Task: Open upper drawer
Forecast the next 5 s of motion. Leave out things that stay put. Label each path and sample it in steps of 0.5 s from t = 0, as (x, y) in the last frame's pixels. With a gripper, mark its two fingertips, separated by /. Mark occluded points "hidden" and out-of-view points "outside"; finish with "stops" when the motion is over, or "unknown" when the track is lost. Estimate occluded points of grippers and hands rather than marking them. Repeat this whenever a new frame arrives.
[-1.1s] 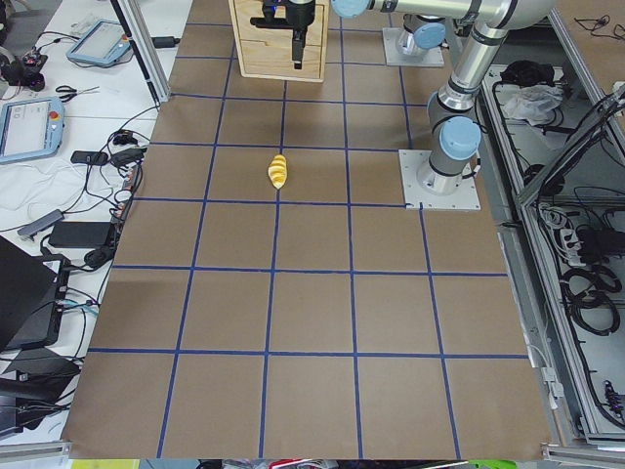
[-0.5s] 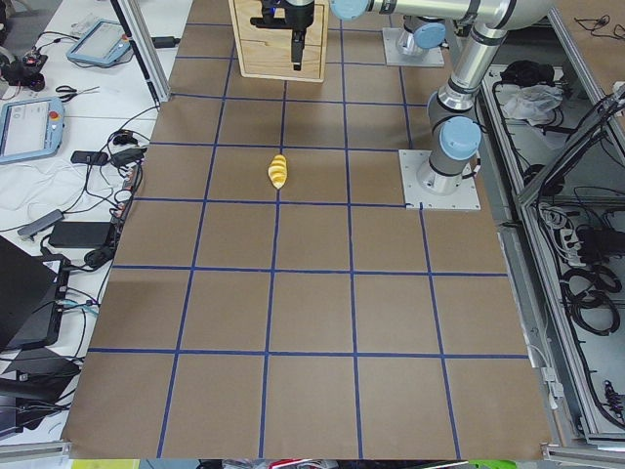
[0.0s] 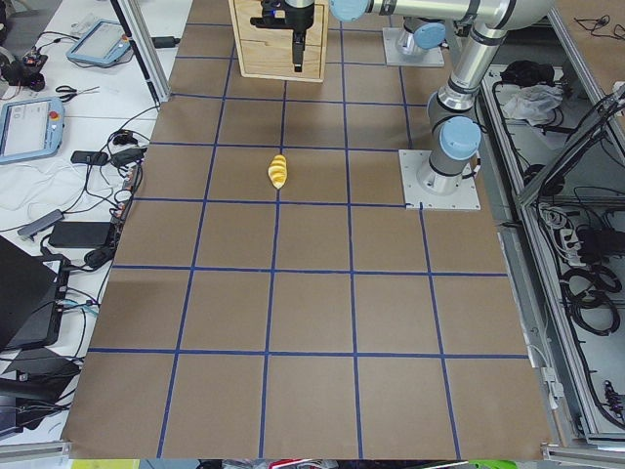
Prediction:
black two-finger gripper: (298, 72)/(298, 64) (294, 71)/(294, 63) (289, 68)/(289, 61) (282, 58)/(282, 51) (276, 49)/(276, 42) (279, 50)/(279, 43) (278, 53)/(278, 46) (276, 55)/(276, 48) (275, 57)/(275, 50) (273, 59)/(273, 52) (273, 64)/(273, 57)

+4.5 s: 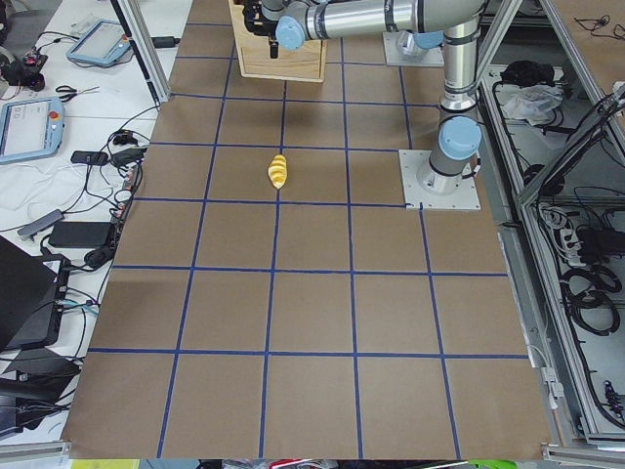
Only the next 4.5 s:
wooden drawer with black handle: (278, 18) (277, 22) (277, 26) (276, 31) (275, 37) stops
black two-finger gripper: (273, 59)/(273, 52) (273, 64)/(273, 57) (272, 70)/(272, 62) (270, 76)/(270, 68) (268, 81)/(268, 74) (277, 77)/(276, 70) (288, 71)/(286, 65) (297, 76)/(296, 68) stops

